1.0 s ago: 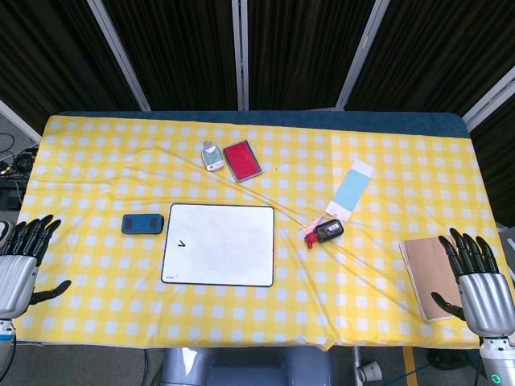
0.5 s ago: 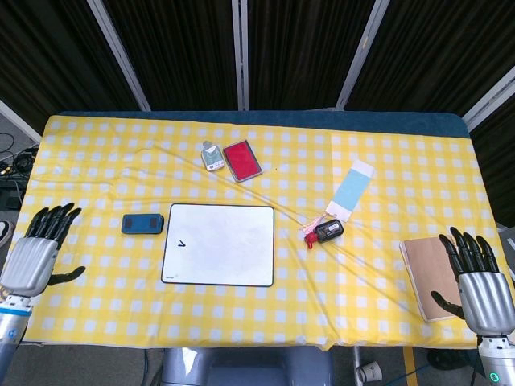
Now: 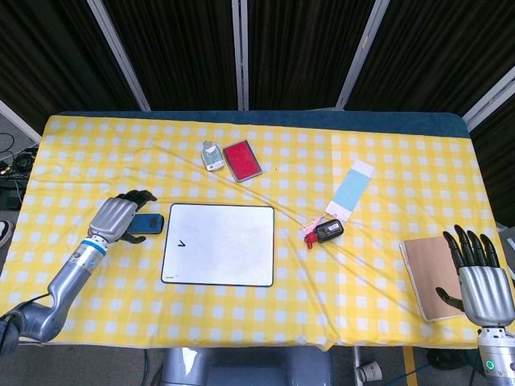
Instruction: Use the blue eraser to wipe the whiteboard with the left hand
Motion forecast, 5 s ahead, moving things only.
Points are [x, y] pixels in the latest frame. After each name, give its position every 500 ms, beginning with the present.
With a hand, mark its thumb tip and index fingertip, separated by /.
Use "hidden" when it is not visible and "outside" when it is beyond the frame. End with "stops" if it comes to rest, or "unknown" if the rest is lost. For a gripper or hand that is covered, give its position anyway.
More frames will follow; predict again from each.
blue eraser: [142, 224] [142, 224] [142, 224] [166, 233] [191, 243] [205, 255] [198, 248] [199, 249] [196, 248] [187, 242] [191, 249]
left robot hand: [146, 238]/[156, 199] [148, 233]/[159, 202] [147, 237]/[156, 209] [165, 247]/[178, 224] [189, 257]/[203, 235] [204, 268]/[217, 247] [200, 260]/[209, 239] [202, 262]/[211, 240] [199, 261]/[208, 239] [191, 254]/[199, 232] [194, 262]/[203, 239]
right robot hand: [437, 289]/[444, 232] [443, 286]/[453, 230] [442, 286]/[451, 229] [441, 285]/[450, 229] [444, 285]/[453, 229] stops

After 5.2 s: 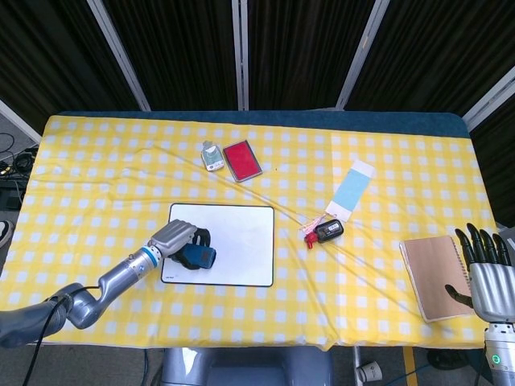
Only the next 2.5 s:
blue eraser: [195, 255] [188, 247] [192, 252] [182, 242] [152, 228] [136, 225]
left robot hand: [197, 268]/[208, 245] [191, 260]/[200, 238] [195, 265]/[204, 243] [186, 255]/[194, 233] [157, 240]/[163, 217] [138, 237]/[148, 199]

